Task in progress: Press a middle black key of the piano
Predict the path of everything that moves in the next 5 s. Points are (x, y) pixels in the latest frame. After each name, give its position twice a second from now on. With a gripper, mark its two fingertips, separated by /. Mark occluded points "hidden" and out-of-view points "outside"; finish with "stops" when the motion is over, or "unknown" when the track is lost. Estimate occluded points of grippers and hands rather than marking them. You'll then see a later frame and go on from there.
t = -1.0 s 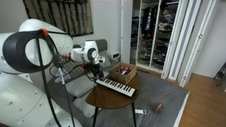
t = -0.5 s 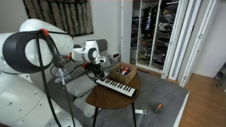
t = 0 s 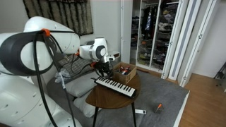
gripper: (110, 80)/(103, 77) (114, 81)/(110, 79) (113, 82)/(113, 82) (115, 82)/(115, 82) (116, 83)/(116, 83) (117, 83)/(116, 83) (117, 84)/(116, 84) (116, 84)/(116, 84) (117, 84)/(116, 84) (117, 82)/(117, 82) (118, 80)/(114, 78)

